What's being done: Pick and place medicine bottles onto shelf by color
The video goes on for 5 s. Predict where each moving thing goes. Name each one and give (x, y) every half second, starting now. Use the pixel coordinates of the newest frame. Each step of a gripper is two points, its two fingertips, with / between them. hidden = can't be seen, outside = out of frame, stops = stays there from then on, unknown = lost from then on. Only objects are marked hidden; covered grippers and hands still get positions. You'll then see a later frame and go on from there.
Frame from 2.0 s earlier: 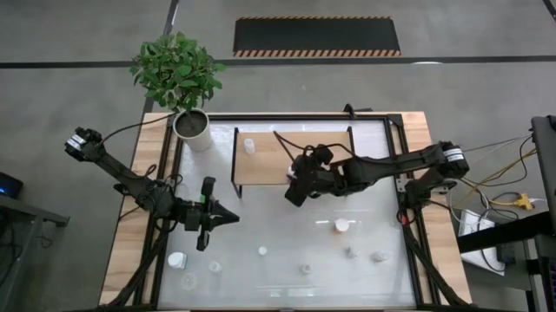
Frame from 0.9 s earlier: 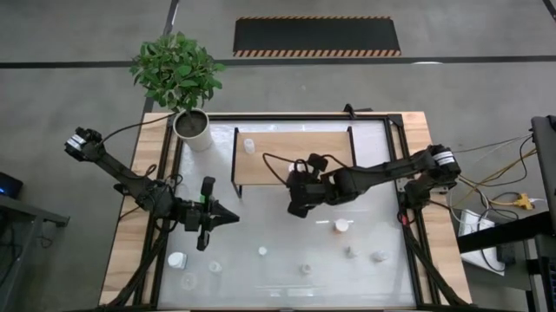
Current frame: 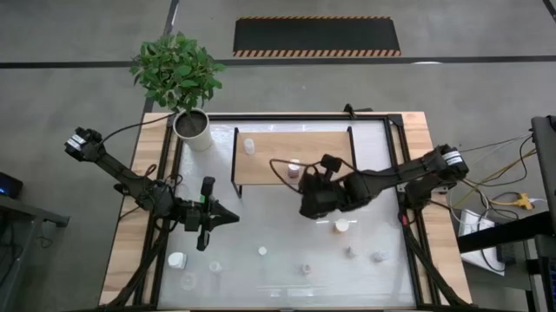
large bottle with green cap: (209, 203) (209, 203) hidden (209, 203) (209, 203) (209, 203) (211, 203) (212, 203) (222, 218) (261, 253) (281, 252)
robot's left gripper: (239, 218)/(239, 219) (239, 218)/(239, 219) (246, 225)/(246, 225) (200, 206)/(200, 206) (198, 193)/(206, 198) (199, 194)/(210, 200) (201, 195)/(212, 201) (204, 197)/(212, 202) (219, 216)/(223, 224) (257, 244)/(254, 256) (277, 247)/(274, 258)
robot's right gripper: (306, 181)/(306, 181) (302, 247)/(302, 246) (309, 244)/(309, 244) (330, 236)/(330, 236) (328, 237)/(328, 237) (327, 238)/(327, 237) (326, 237)/(326, 237) (326, 236)/(326, 236) (326, 236)/(326, 236) (307, 250)/(304, 237) (295, 264)/(291, 243)

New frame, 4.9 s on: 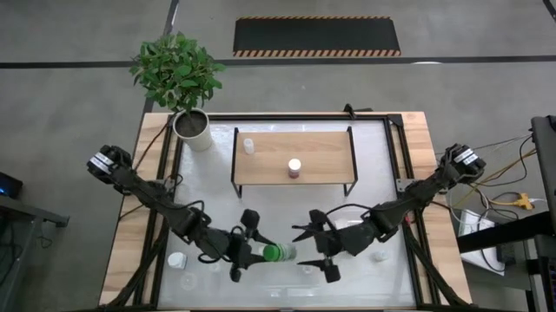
large bottle with green cap: (280, 252) (285, 251) (288, 250) (318, 195) (328, 172) (324, 171) (320, 168) (319, 169) (320, 170) (329, 189) (316, 235)
robot's left gripper: (275, 247)/(271, 259) (281, 244)/(278, 256) (282, 237)/(278, 255) (274, 223)/(272, 244) (271, 211)/(271, 231) (269, 209)/(270, 229) (269, 209)/(270, 229) (269, 209)/(270, 229) (269, 209)/(270, 229) (270, 210)/(272, 231) (280, 222)/(281, 245)
robot's right gripper: (297, 264)/(293, 243) (289, 260)/(286, 243) (293, 255)/(291, 243) (314, 195)/(320, 185) (325, 172)/(334, 168) (317, 172)/(329, 166) (315, 175)/(328, 168) (316, 179)/(327, 172) (318, 179)/(327, 172) (334, 191)/(343, 181) (319, 262)/(319, 244)

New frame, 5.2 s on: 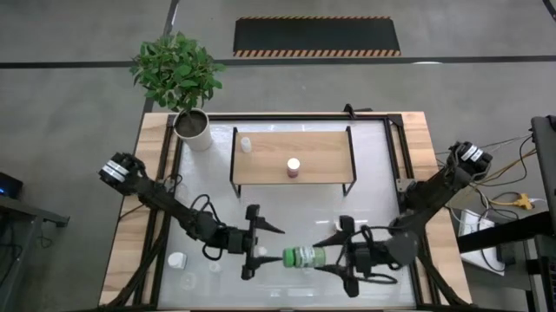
large bottle with green cap: (304, 257) (300, 249) (297, 245) (293, 243) (289, 240) (283, 236) (279, 233) (280, 232) (297, 213) (334, 170) (326, 169)
robot's left gripper: (285, 233)/(283, 257) (289, 238)/(286, 263) (301, 237)/(298, 261) (302, 241)/(300, 255) (293, 236)/(292, 249) (284, 230)/(284, 242) (287, 229)/(286, 241) (287, 228)/(287, 242) (279, 217)/(277, 239) (273, 200)/(274, 223) (272, 198)/(274, 220)
robot's right gripper: (314, 267)/(313, 249) (309, 259)/(310, 241) (300, 252)/(302, 235) (298, 252)/(301, 235) (306, 250)/(310, 226) (294, 247)/(293, 224) (276, 242)/(278, 222) (275, 238)/(276, 225) (293, 220)/(296, 207) (331, 165)/(341, 160) (320, 165)/(331, 160)

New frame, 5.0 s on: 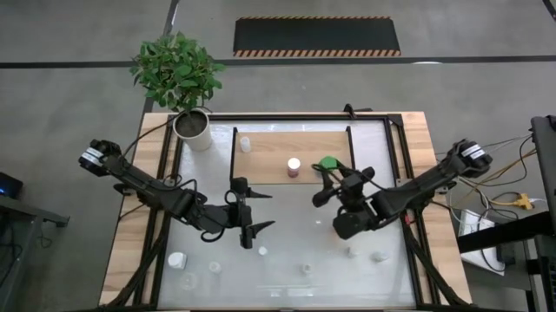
robot's right gripper: (321, 165)/(332, 160) (315, 166)/(325, 161) (315, 166)/(328, 160) (316, 163)/(330, 153) (326, 154)/(326, 153) (319, 158)/(319, 158) (330, 152)/(330, 152) (346, 145)/(346, 145) (334, 161)/(334, 161) (330, 158)/(330, 158) (321, 161)/(321, 161)

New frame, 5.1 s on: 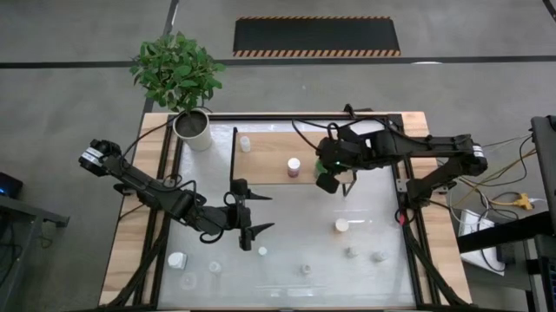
large bottle with green cap: (323, 168) (329, 167) (335, 166) stops
robot's left gripper: (272, 200)/(274, 222) (272, 200)/(274, 222) (272, 207)/(273, 229) (263, 237)/(263, 258) (265, 243)/(264, 262) (265, 246)/(265, 257) (263, 247)/(264, 253) (256, 180)/(259, 185) (248, 164)/(251, 169) stops
robot's right gripper: (321, 161)/(321, 161) (335, 160)/(335, 160) (331, 169)/(331, 169) (333, 213)/(333, 213) (333, 218)/(333, 218) (335, 221)/(335, 221) stops

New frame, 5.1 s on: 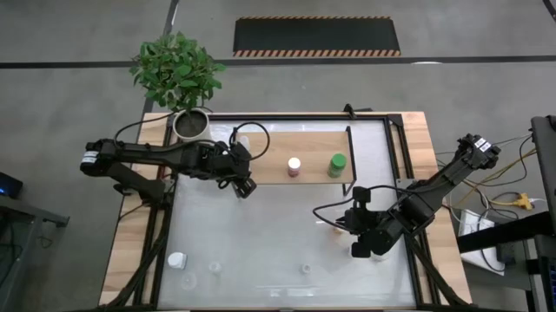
small translucent bottle: (306, 269) (306, 269) (306, 269) (306, 269) (306, 269) (306, 269) (307, 263) (298, 211) hidden hidden hidden
robot's left gripper: (246, 165)/(250, 171) (244, 164)/(251, 173) (244, 157)/(250, 167) (266, 170)/(269, 182) (275, 211)/(274, 226) (274, 221)/(274, 237) (272, 221)/(271, 237) (264, 220)/(263, 235) (246, 204)/(247, 219) (238, 198)/(238, 213) (237, 197)/(238, 212)
robot's right gripper: (337, 223)/(337, 223) (336, 221)/(336, 221) (333, 229)/(333, 229) (320, 262)/(318, 246) (310, 278)/(306, 261) (306, 275)/(304, 263) (308, 274)/(307, 265) (300, 222)/(300, 213) (275, 143)/(278, 135) (265, 137)/(268, 131) (265, 139)/(268, 133)

